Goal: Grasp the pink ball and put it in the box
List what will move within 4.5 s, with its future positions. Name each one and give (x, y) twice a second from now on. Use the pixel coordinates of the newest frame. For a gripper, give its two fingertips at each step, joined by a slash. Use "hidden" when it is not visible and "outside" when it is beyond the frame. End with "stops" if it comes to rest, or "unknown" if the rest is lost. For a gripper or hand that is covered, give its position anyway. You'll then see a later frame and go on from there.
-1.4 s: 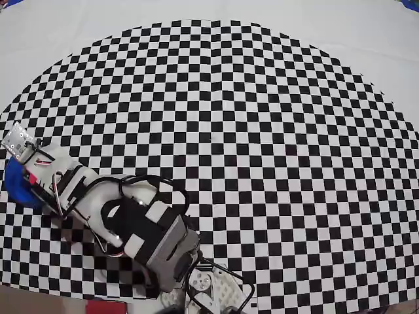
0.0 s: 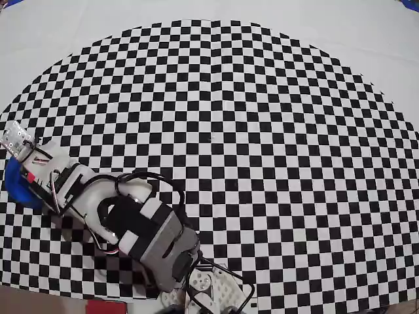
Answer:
gripper: (23, 142)/(19, 150) (23, 142)/(18, 150) (22, 141)/(9, 163) (27, 91)/(12, 98) (134, 50)/(134, 50) (187, 94)/(187, 94) (200, 126)/(200, 126) (207, 144)/(207, 144) stops

